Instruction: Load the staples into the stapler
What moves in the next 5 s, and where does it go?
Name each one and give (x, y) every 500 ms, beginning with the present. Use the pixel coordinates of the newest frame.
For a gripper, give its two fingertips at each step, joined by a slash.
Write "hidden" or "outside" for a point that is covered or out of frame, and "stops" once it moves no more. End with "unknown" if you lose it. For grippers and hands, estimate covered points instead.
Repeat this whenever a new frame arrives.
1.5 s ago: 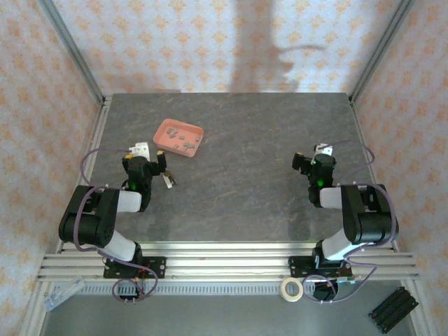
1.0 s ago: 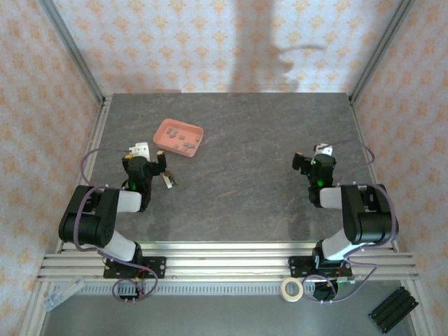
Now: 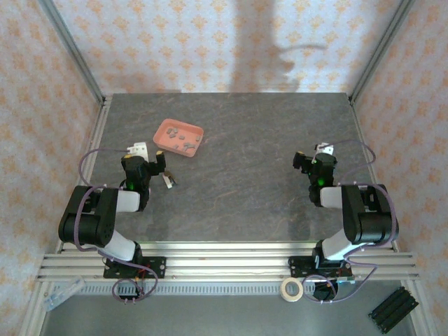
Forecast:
pink and white stapler: hidden hidden hidden (144, 197) (144, 197) (144, 197) (146, 197) (159, 197) (209, 192) (222, 191) (230, 190)
robot's left gripper: (133, 155)/(157, 153) (124, 149)/(149, 143) (147, 151)/(168, 147) (151, 182)/(171, 177) (132, 191)/(150, 184) (133, 197)/(151, 190) (141, 199)/(148, 196) (153, 198)/(159, 196) (205, 193)/(211, 192) (228, 192)/(234, 191) (222, 192)/(235, 190)
robot's right gripper: (302, 154)/(325, 159) (308, 146)/(332, 153) (270, 152)/(293, 154) (225, 176)/(247, 172) (212, 184)/(233, 179) (212, 184)/(233, 178) (213, 182)/(234, 176) (218, 178)/(239, 174) (250, 170)/(272, 172) (255, 175)/(277, 179) (255, 178)/(277, 182)

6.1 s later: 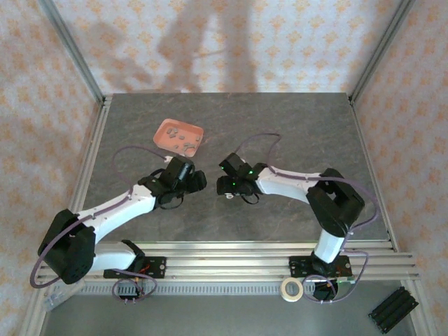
pink and white stapler: (230, 190) (233, 188) (237, 187) (241, 186) (239, 185) (239, 185) (240, 184) (240, 185) (237, 189) (234, 195) (233, 197)
robot's left gripper: (185, 183)/(202, 179) (184, 184)/(200, 180) (194, 183)/(208, 180) (211, 183)/(222, 182) (226, 185)/(237, 186) (235, 183)/(241, 184) (238, 183)/(241, 184) (235, 187)/(238, 189) (232, 187)/(235, 190) (231, 193)/(233, 198) (231, 197)/(233, 202)
robot's right gripper: (223, 188)/(239, 188) (231, 190)/(240, 189) (245, 189)/(250, 186) (244, 190)/(248, 185) (241, 190)/(244, 185) (240, 187)/(243, 182) (241, 189)/(245, 182) (245, 193)/(253, 181) (239, 198)/(245, 185) (235, 201)/(237, 191) (236, 202)/(236, 198)

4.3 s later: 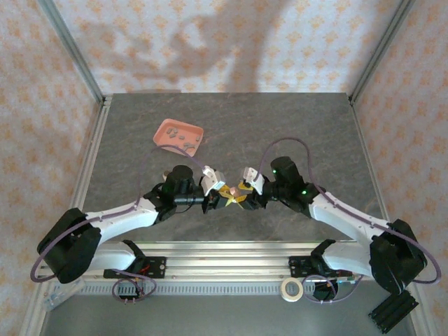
robot's left gripper: (231, 192)/(233, 196) (232, 195)/(233, 200) (230, 195)/(232, 200) (224, 188)/(229, 198) (224, 184)/(230, 194) (221, 184)/(228, 192) (221, 186)/(228, 195) (218, 184)/(225, 199) (225, 186)/(230, 205) (234, 190)/(236, 208) (239, 195)/(240, 209)
robot's right gripper: (236, 199)/(239, 188) (235, 202)/(235, 196) (236, 200)/(236, 196) (239, 196)/(240, 192) (239, 196)/(240, 193) (240, 196)/(241, 192) (240, 192)/(240, 188) (241, 192)/(242, 189) (240, 193)/(241, 190) (238, 196)/(238, 193) (236, 197)/(237, 194)

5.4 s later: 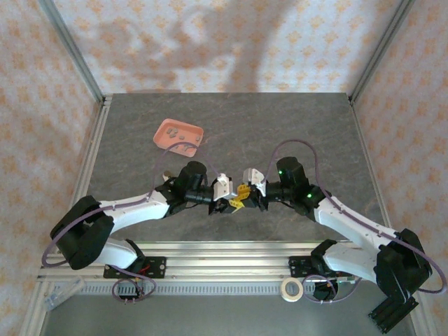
pink and white stapler: (236, 195) hidden hidden (227, 177) stops
robot's left gripper: (241, 198)/(242, 205) (234, 185)/(237, 189) (222, 172)/(227, 173) (223, 175)/(228, 175) (222, 178)/(230, 177) (223, 178)/(230, 178) (224, 178)/(230, 178) (224, 178)/(230, 178) (223, 175)/(232, 175) (200, 170)/(212, 169) (159, 182)/(172, 178)
robot's right gripper: (236, 198)/(236, 194) (238, 188)/(243, 178) (257, 177)/(268, 174) (259, 177)/(270, 174) (261, 177)/(273, 175) (261, 177)/(273, 175) (261, 177)/(273, 175) (261, 176)/(273, 174) (260, 177)/(273, 174) (253, 179)/(266, 176) (246, 179)/(258, 176)

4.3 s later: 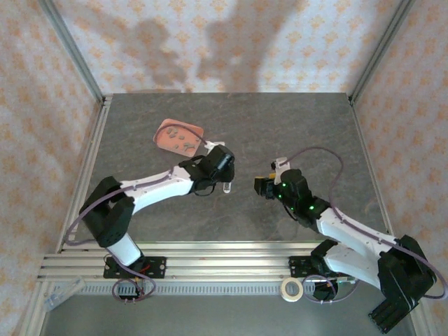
brown and cream stapler: hidden hidden hidden hidden hidden hidden hidden (190, 194) (196, 199) (201, 201) (203, 202)
robot's left gripper: (218, 168)/(229, 168) (166, 177)/(179, 173) (161, 188)/(174, 185) (165, 185)/(176, 183) (169, 184)/(173, 184) (169, 182)/(172, 182) (179, 188)/(182, 188) (186, 201)/(189, 201) (191, 205)/(194, 205) (196, 210)/(198, 210) (198, 211)/(200, 212)
robot's right gripper: (257, 178)/(269, 176) (247, 179)/(259, 176) (245, 180)/(257, 176) (245, 180)/(257, 176) (246, 180)/(257, 176) (246, 180)/(257, 176) (241, 181)/(252, 176) (237, 190)/(247, 180) (231, 199)/(236, 186) (215, 206)/(214, 193) (208, 207)/(205, 196)

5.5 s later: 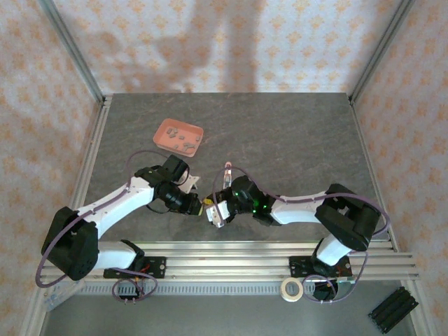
brown and cream stapler: (203, 203) (204, 206) (206, 228) (201, 245) (201, 245) (201, 245) (201, 245) (204, 239) (208, 230) (212, 222) hidden
robot's left gripper: (197, 212)/(200, 213) (193, 210)/(198, 211) (188, 206)/(196, 208) (188, 192)/(199, 195) (179, 189)/(192, 190) (169, 188)/(181, 186) stops
robot's right gripper: (206, 208)/(205, 202) (211, 208)/(210, 203) (214, 209)/(214, 204) (220, 210)/(221, 204) (204, 237)/(204, 220) (195, 243)/(199, 230) (196, 245)/(201, 234) (204, 244)/(209, 234) (208, 229)/(211, 224) (219, 219)/(229, 211) (216, 222)/(225, 207)

